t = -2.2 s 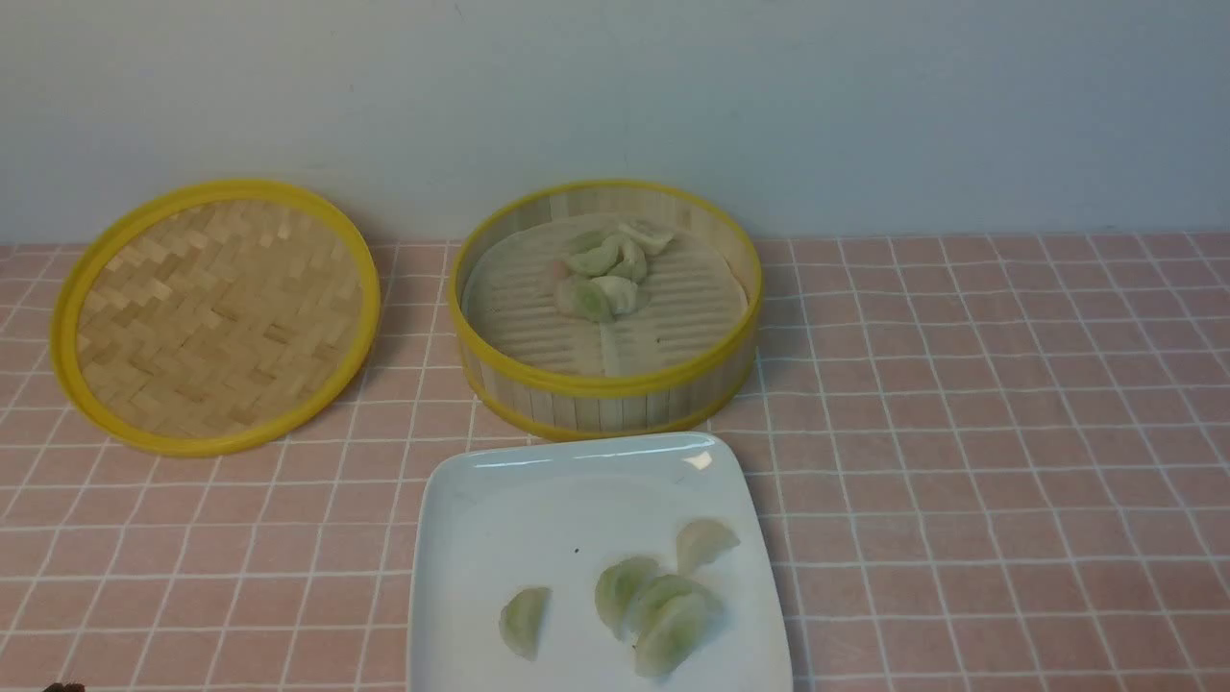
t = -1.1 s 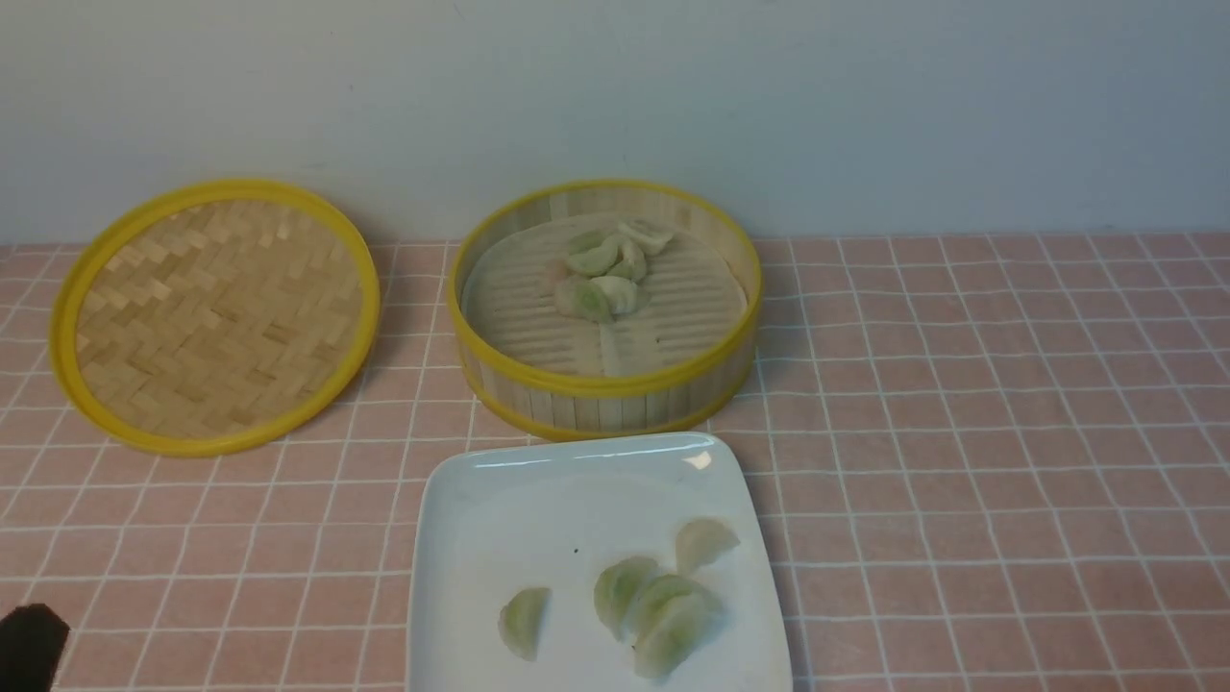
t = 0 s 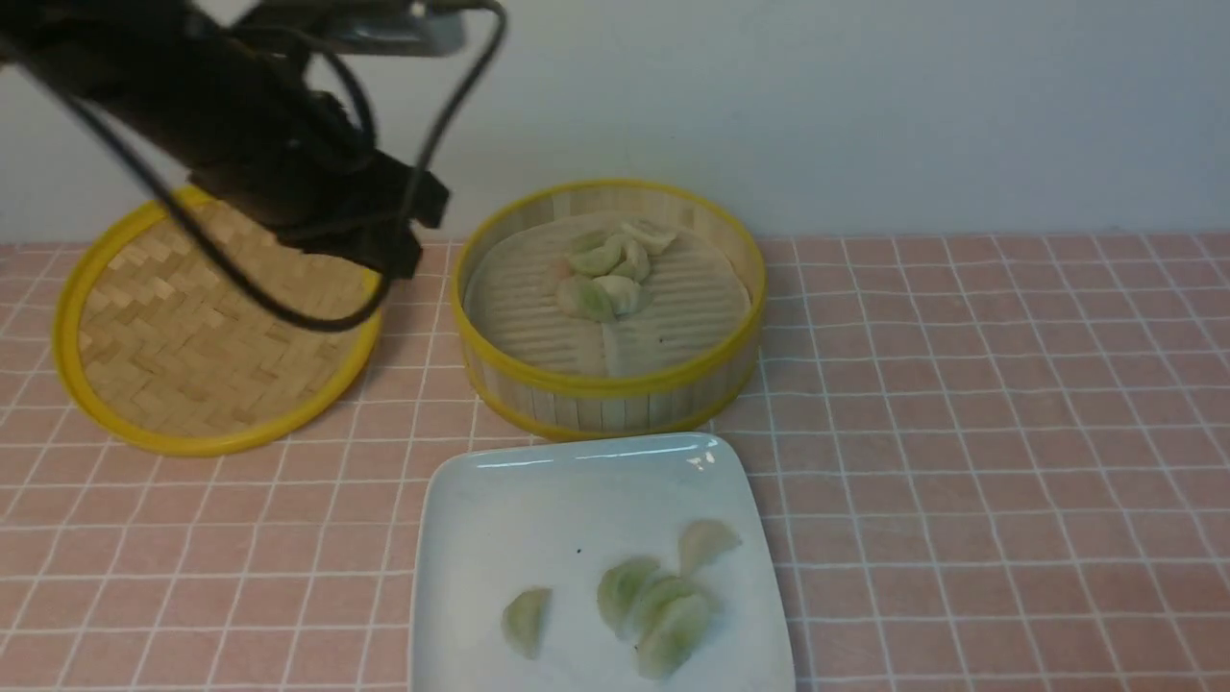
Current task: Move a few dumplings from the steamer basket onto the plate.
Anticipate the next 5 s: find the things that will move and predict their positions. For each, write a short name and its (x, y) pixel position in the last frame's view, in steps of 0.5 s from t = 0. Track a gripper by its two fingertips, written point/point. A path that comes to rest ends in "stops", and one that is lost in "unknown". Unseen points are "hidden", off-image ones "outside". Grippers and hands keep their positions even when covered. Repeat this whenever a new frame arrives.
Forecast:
pink dumpling: (571, 271) (571, 271) (571, 271) hidden hidden (534, 236) (552, 434) (559, 581) (559, 598) stops
robot's left gripper: (408, 262)/(408, 262) (557, 240)/(557, 240) (567, 251)/(572, 253) (539, 256)/(583, 276) (556, 285)/(573, 291) (554, 104)/(575, 109) (584, 484)/(603, 494) (587, 441)/(623, 467) (575, 240)/(576, 241) (567, 279)/(609, 306) (563, 307)/(596, 330)

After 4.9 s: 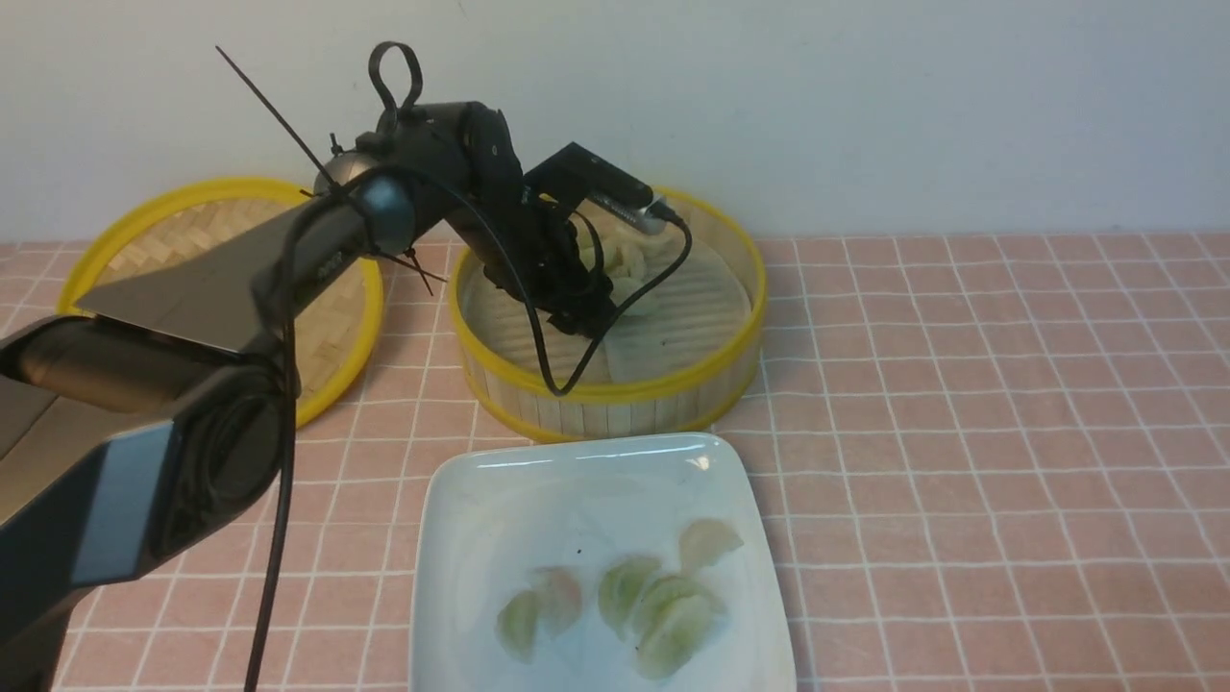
pale pink dumpling: hidden hidden (537, 300) (551, 502) (584, 550) stops
green dumpling: hidden hidden (602, 306) hidden (602, 306) hidden hidden hidden (508, 435) (511, 555) (511, 579)
robot's left gripper: (558, 302)/(599, 330) (568, 262)/(601, 284) (510, 308)/(554, 327) (548, 487)/(601, 516) (585, 181)/(619, 188) (589, 285)/(636, 302) (593, 306)/(626, 319) (584, 153)/(624, 166) (504, 478)/(548, 494) (492, 535)/(552, 562) (487, 368)/(489, 368)

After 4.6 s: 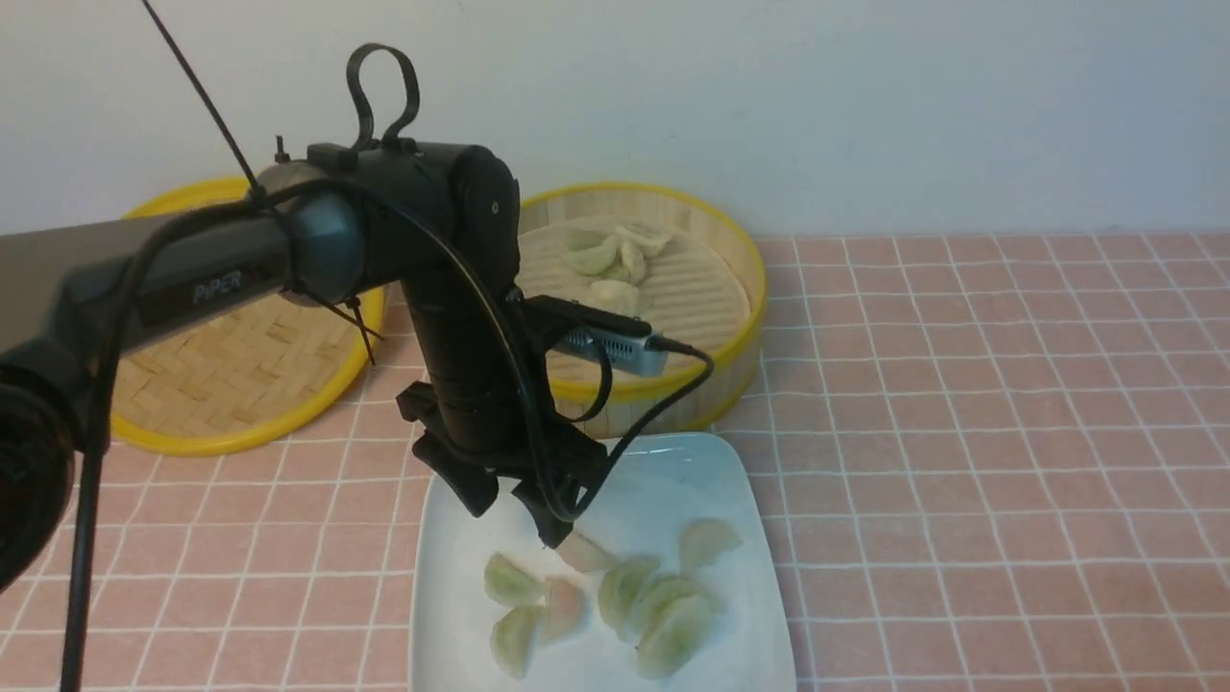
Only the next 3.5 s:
robot's left gripper: (493, 518)/(555, 544) (463, 331)/(463, 331) (226, 343)/(226, 343) (12, 490)/(12, 490) (57, 649)/(57, 649) outside stops

